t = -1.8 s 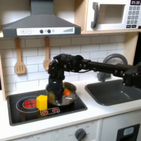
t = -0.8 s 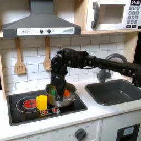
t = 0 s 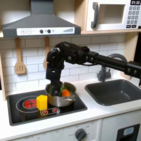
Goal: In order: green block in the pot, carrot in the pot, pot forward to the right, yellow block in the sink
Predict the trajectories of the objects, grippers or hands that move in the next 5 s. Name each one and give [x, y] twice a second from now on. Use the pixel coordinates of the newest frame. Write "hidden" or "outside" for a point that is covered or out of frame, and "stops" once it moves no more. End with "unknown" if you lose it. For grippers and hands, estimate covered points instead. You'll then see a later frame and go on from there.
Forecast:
gripper: [54, 88] [46, 92] [45, 93] [44, 92] [45, 92] [47, 90] [48, 87] [45, 92] [44, 93] [42, 92] [39, 92]

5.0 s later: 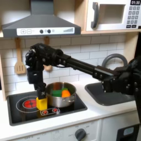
yellow block: [42, 103] [42, 103] [42, 103] [42, 103] [42, 103] [42, 103] [42, 103] [42, 103] [42, 99] [41, 94] [41, 89]
gripper: [39, 92] [37, 95] [37, 97] [39, 97] [39, 97] [39, 99] [41, 100] [41, 101] [40, 101] [30, 99] [40, 87]

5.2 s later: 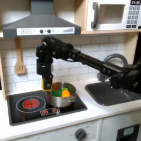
yellow block: [47, 84] [58, 82] [73, 80] [84, 80] [94, 80] [102, 82] [105, 87] [106, 94] [106, 100] [106, 102] [107, 103]
gripper: [46, 83] [55, 80] [72, 78] [83, 78] [92, 77] [101, 79] [105, 85] [104, 92] [105, 98] [107, 104] [109, 103]

